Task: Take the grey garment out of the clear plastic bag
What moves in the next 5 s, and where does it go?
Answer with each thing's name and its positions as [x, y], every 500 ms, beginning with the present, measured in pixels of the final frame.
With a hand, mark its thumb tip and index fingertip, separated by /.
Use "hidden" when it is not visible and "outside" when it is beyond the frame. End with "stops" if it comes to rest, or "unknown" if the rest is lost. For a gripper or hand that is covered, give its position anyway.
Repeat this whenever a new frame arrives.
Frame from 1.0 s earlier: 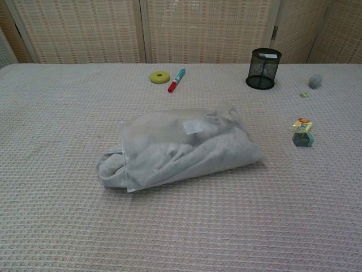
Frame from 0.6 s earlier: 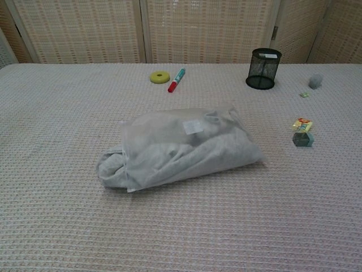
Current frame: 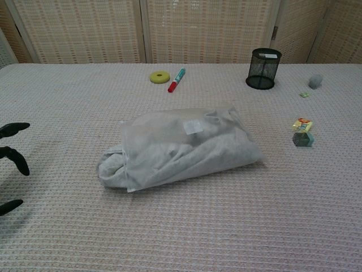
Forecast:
grey garment: [180, 148] [180, 148] [180, 148] [180, 148] [180, 149] [180, 151] [179, 151] [178, 150] [176, 148] [174, 147] [172, 147]
left hand: [22, 201]/[28, 174] [80, 196]/[90, 157] [107, 195]/[110, 171] [115, 189]/[115, 171] [120, 185]/[119, 173] [120, 190]/[118, 179] [118, 185]/[117, 173] [113, 177]/[112, 165] [110, 171]/[110, 160] [107, 168]/[106, 156] [105, 164]/[104, 153]
right hand: outside outside outside outside outside outside [307, 169]/[309, 152] [284, 167]/[287, 152] [269, 170]/[273, 156] [252, 165]/[258, 154] [251, 160]/[257, 155]

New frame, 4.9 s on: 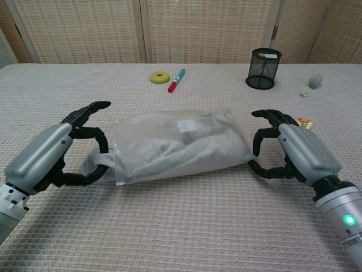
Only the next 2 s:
grey garment: [172, 147] [173, 150] [138, 150] [128, 163] [128, 163]
clear plastic bag: [179, 144] [186, 146] [245, 138] [279, 130] [287, 143]
left hand: [106, 165]/[105, 154] [102, 160]/[101, 150] [44, 135]/[41, 125] [31, 157]/[40, 100] outside
right hand: [249, 161]/[255, 156] [257, 155]/[262, 152] [319, 127]/[327, 124] [360, 125]/[361, 70] outside

